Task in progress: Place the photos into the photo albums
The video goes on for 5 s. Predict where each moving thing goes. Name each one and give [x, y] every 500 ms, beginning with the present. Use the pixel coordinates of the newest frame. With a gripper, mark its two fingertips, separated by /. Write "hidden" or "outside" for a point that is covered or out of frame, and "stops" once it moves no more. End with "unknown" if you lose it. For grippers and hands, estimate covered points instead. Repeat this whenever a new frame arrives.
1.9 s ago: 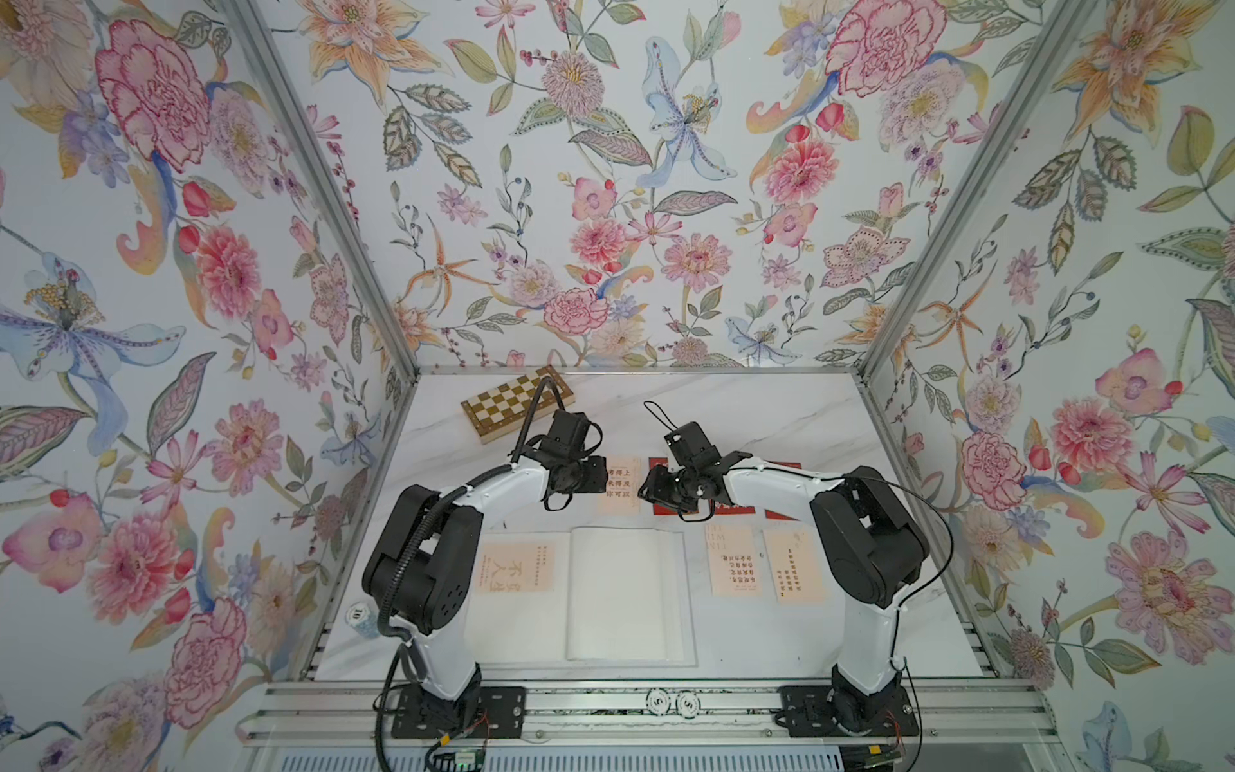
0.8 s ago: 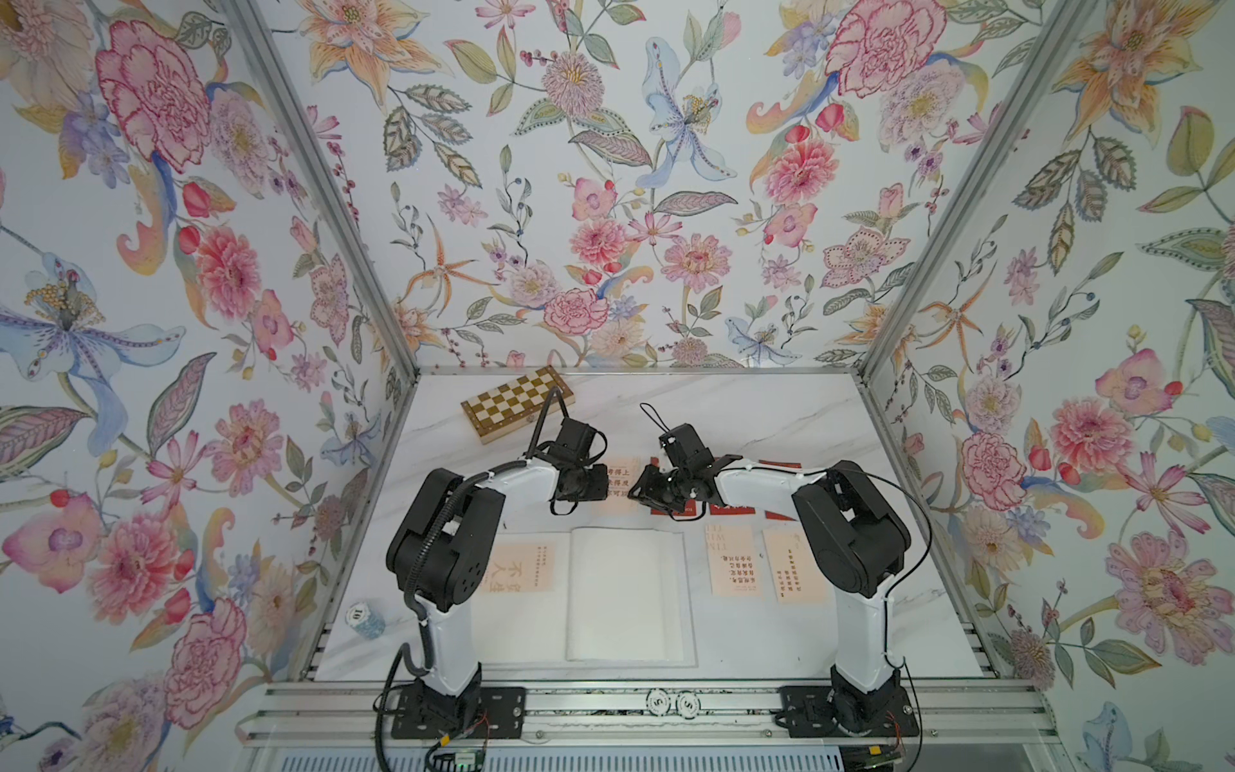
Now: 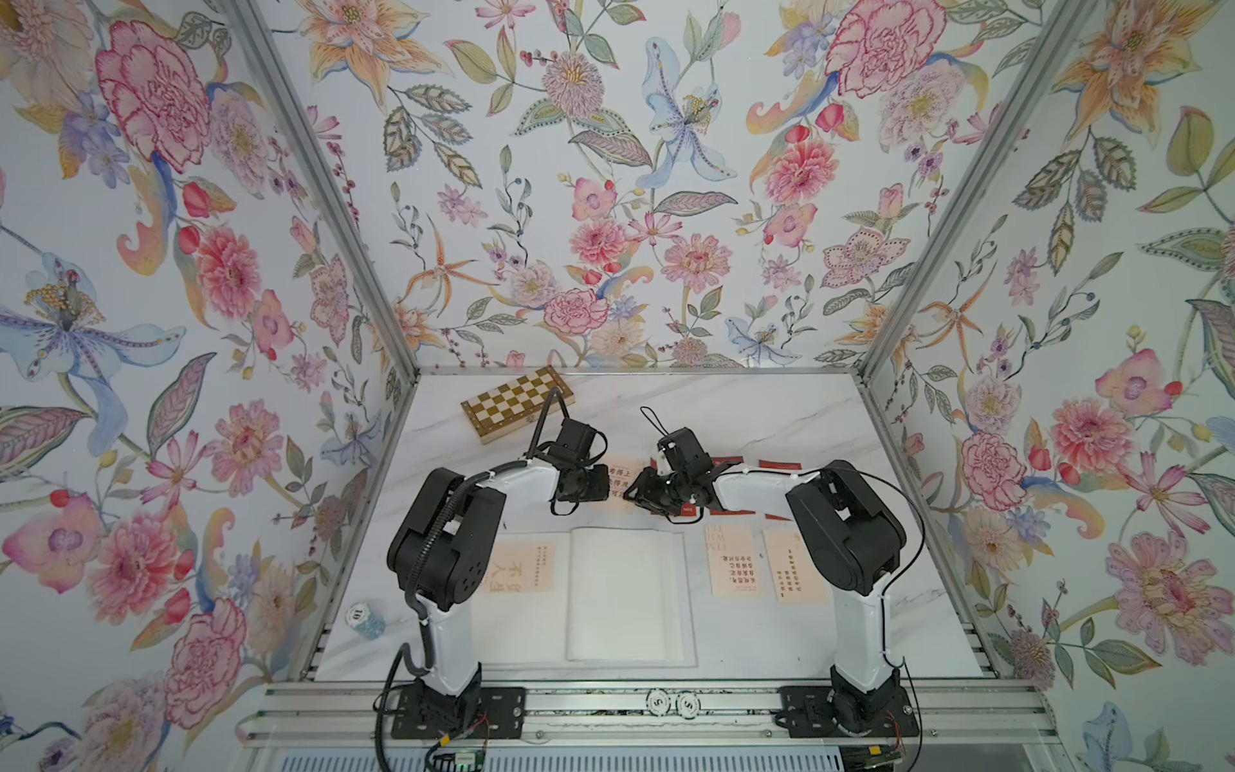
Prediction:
robot's left gripper: [595, 489]/[610, 488] [595, 492]/[610, 490] [597, 491]/[611, 490] [599, 491]/[613, 490] [599, 493]/[613, 491] [598, 495]/[612, 494] [598, 496]/[612, 494] [601, 496]/[614, 495] [593, 493]/[617, 489] [566, 465]/[600, 460] [583, 478]/[607, 475]
robot's right gripper: [625, 496]/[636, 502] [619, 505]/[631, 510] [621, 501]/[633, 508] [627, 494]/[637, 504] [630, 500]/[644, 509] [628, 499]/[640, 508] [622, 497]/[634, 507] [620, 494]/[624, 499] [621, 494]/[621, 495] [632, 474]/[632, 474] [634, 507]/[634, 507]

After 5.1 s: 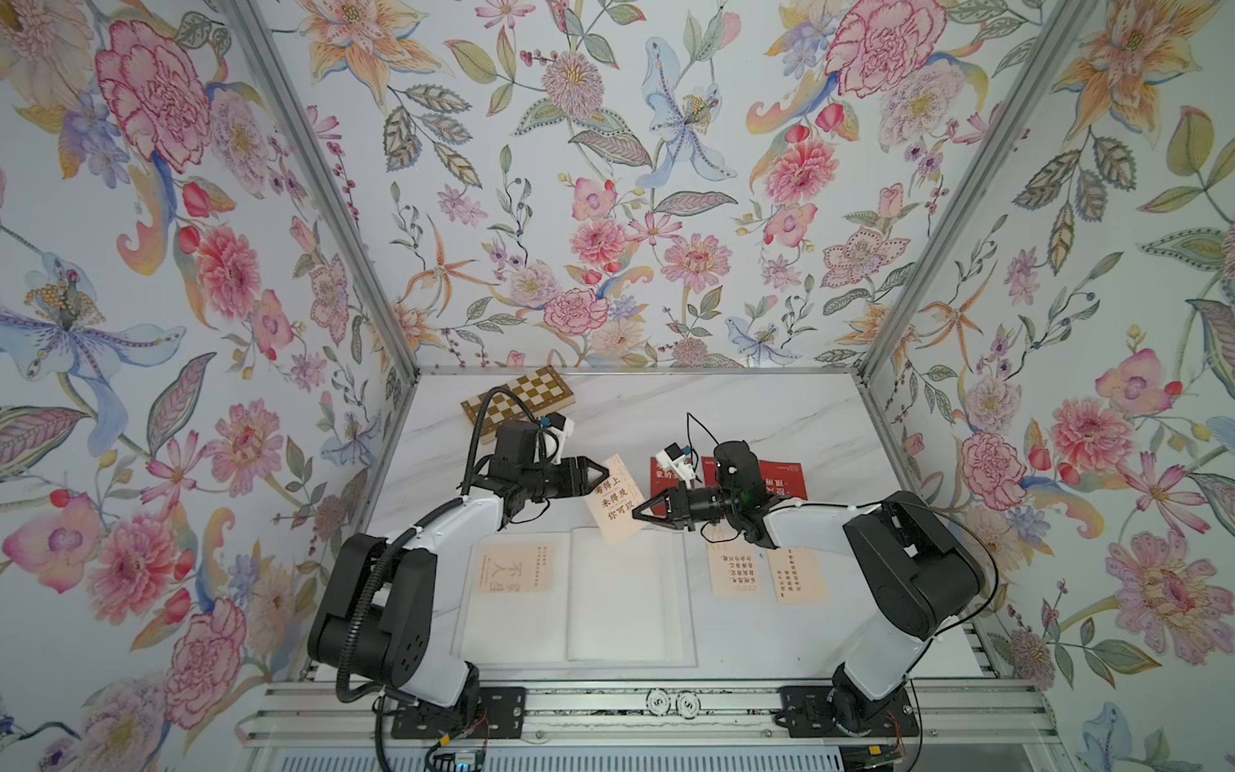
pale pink photo card: [616, 498] [614, 492] [613, 487] [611, 480] [607, 471] [603, 469] [608, 469] [594, 506] [597, 549] [599, 592] [599, 616]
robot's left gripper: [588, 476]/[608, 473] [600, 479]/[610, 477] [606, 478]/[607, 478] [595, 456]/[595, 456] [588, 450]/[588, 450] [586, 449]/[586, 449] [564, 466]/[584, 454] [505, 497]/[543, 486] [467, 556]/[513, 537] stops
robot's right gripper: [634, 514]/[634, 514] [635, 519]/[636, 519] [638, 516]/[638, 517] [640, 506]/[645, 515] [620, 504]/[625, 516] [612, 483]/[613, 486] [614, 477]/[614, 477] [605, 513]/[605, 513] [603, 586]/[603, 586] [609, 613]/[610, 613] [602, 618]/[603, 618]

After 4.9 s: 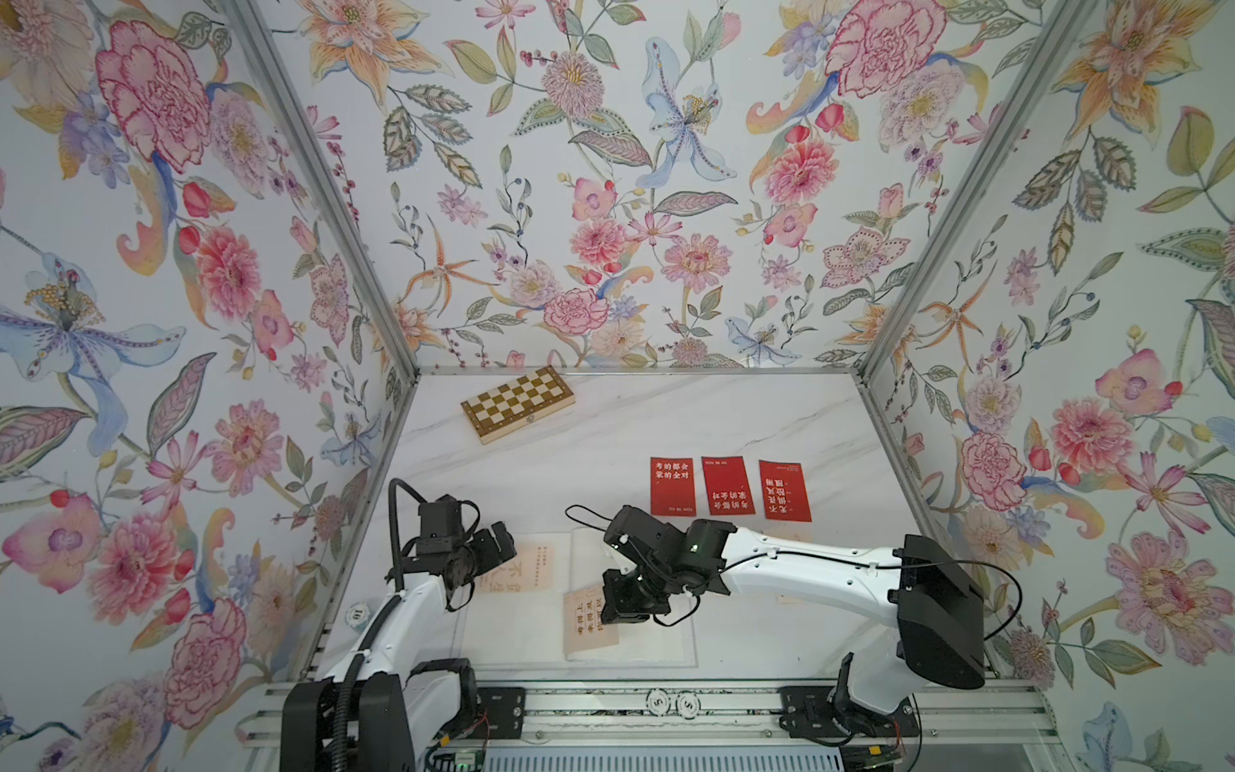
pale pink photo card: [600, 616] [596, 620] [590, 623] [577, 623] [571, 625] [569, 626] [558, 627] [541, 627] [528, 627] [517, 627] [517, 624]
robot's right gripper: [603, 619]/[603, 619] [603, 624]/[604, 624] [604, 627]/[604, 627] [593, 624]/[595, 624] [589, 625]/[611, 625] [587, 628]/[609, 626] [578, 628]/[599, 625] [556, 632]/[576, 628] [547, 637]/[566, 634] [535, 634]/[556, 631] [539, 620]/[565, 617]

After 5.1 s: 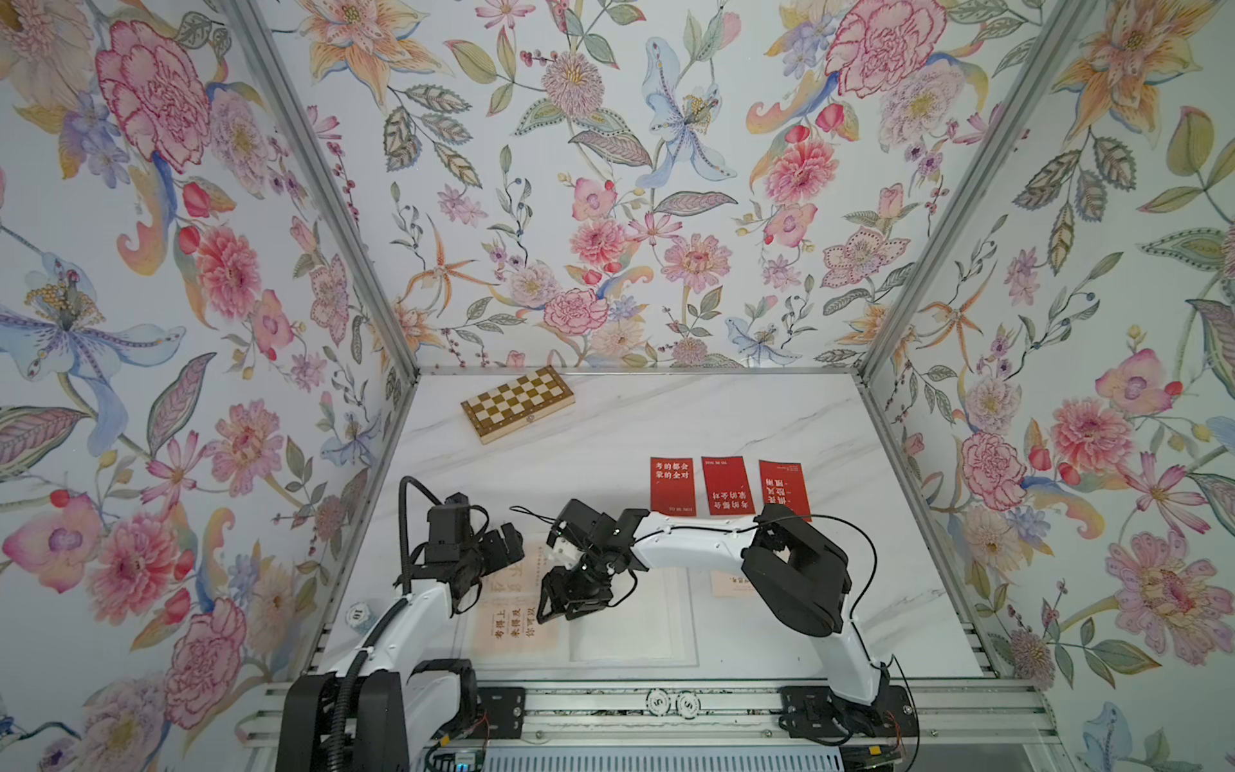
robot's left gripper: [480, 557]/[521, 538] [486, 557]/[529, 540] [495, 520]/[539, 510] [598, 534]/[637, 542] [609, 542]/[649, 549] [585, 545]/[625, 551] [574, 551]/[614, 555] [573, 551]/[613, 555] [574, 545]/[614, 550] [578, 533]/[618, 538] [583, 527]/[623, 532]
robot's right gripper: [540, 619]/[567, 616] [551, 611]/[578, 608] [578, 584]/[603, 582] [650, 543]/[672, 547] [662, 550]/[682, 554] [649, 562]/[668, 565] [638, 558]/[656, 561] [639, 557]/[657, 559] [624, 564]/[643, 564] [615, 566]/[633, 567] [605, 568]/[621, 571]

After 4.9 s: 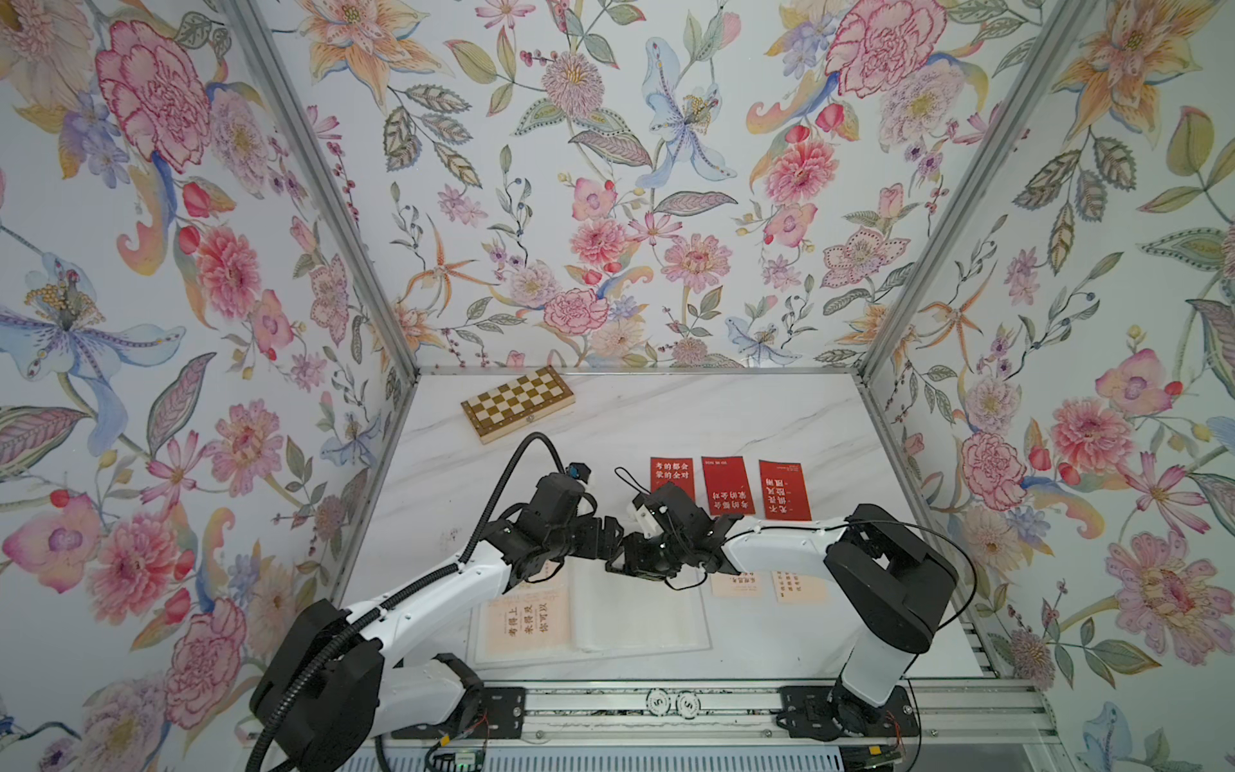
robot's left gripper: [583, 527]/[622, 532] [595, 525]/[633, 528] [594, 548]/[617, 549] [580, 548]/[603, 547] [575, 553]/[598, 553] [547, 534]/[579, 532] [486, 496]/[521, 487] [497, 489]/[534, 482] [585, 480]/[614, 483] [633, 472]/[656, 476] [640, 483]/[657, 485]
robot's right gripper: [606, 568]/[622, 571] [608, 570]/[622, 574] [619, 563]/[632, 567] [633, 555]/[650, 560] [618, 566]/[633, 569] [595, 559]/[598, 560] [515, 573]/[529, 573] [531, 561]/[551, 563] [644, 500]/[665, 506] [687, 485]/[702, 490] [683, 486]/[697, 491]

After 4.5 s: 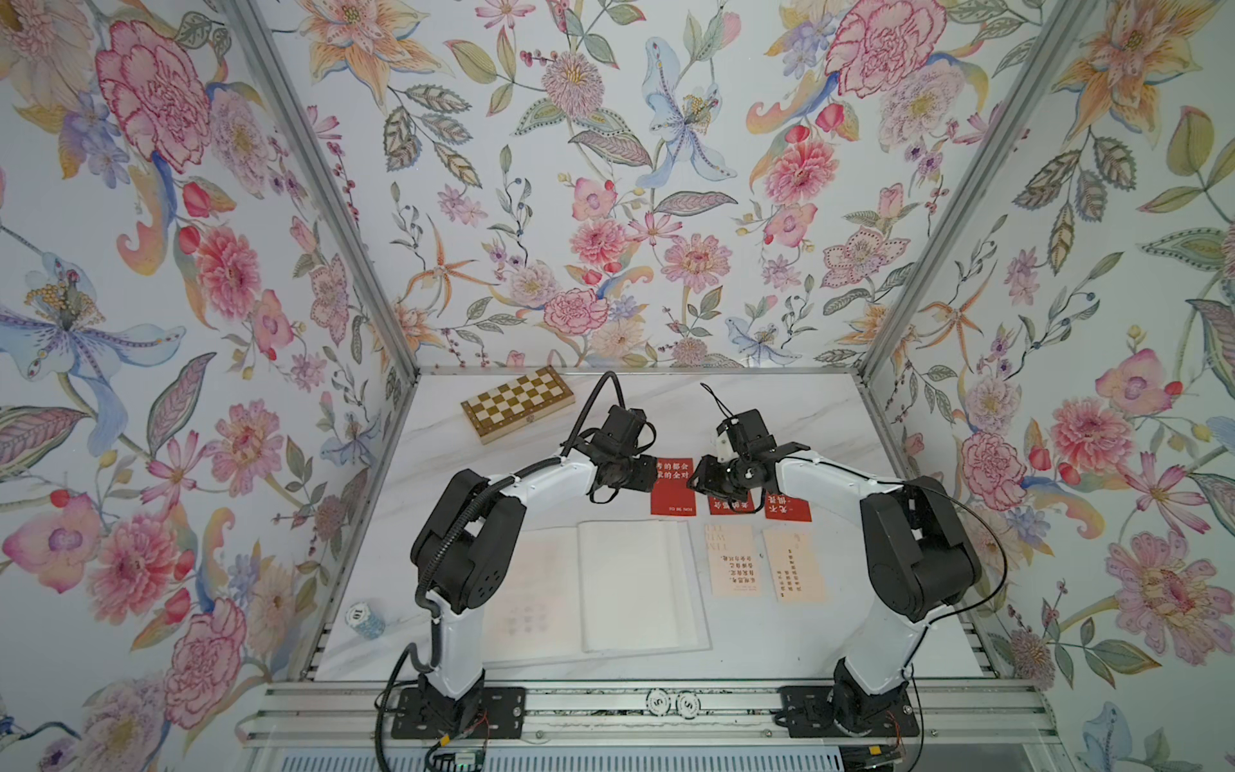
red photo card: [671, 486] [670, 486] [668, 486] [666, 486] [657, 486] [654, 484] [654, 486] [671, 463] [654, 506] [649, 518] [650, 519]
robot's left gripper: [635, 473]/[657, 476] [640, 483]/[657, 486] [645, 489]/[662, 492] [648, 488]/[665, 490] [651, 489]/[667, 490] [652, 487]/[667, 488] [646, 486]/[669, 487] [605, 457]/[640, 456] [613, 483]/[640, 483] [627, 487]/[642, 487] [629, 488]/[638, 488]
robot's right gripper: [688, 485]/[701, 489] [684, 487]/[698, 491] [678, 481]/[693, 486] [675, 478]/[687, 485] [670, 479]/[678, 486] [666, 479]/[670, 482] [668, 486]/[668, 486] [685, 463]/[685, 464] [668, 504]/[668, 504] [659, 515]/[659, 515] [664, 515]/[664, 515]

